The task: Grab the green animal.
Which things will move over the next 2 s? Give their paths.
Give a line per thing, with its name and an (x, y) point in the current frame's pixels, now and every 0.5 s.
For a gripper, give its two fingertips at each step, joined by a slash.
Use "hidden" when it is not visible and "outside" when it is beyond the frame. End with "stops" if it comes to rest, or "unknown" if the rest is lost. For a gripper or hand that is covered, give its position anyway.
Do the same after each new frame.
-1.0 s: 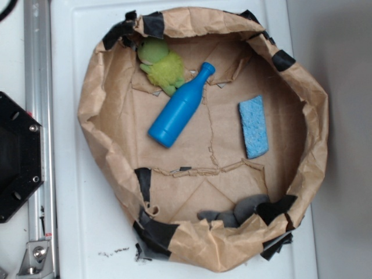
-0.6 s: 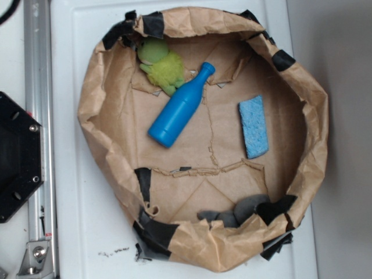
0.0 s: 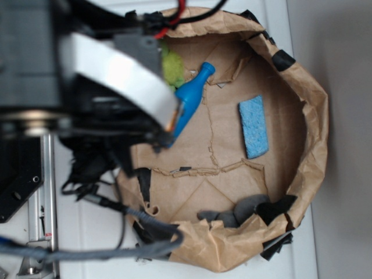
black robot gripper: (96, 166)/(160, 142) (143, 134)/(198, 125) (131, 105)/(183, 96) (137, 93)/(183, 86) (143, 81)/(183, 75)

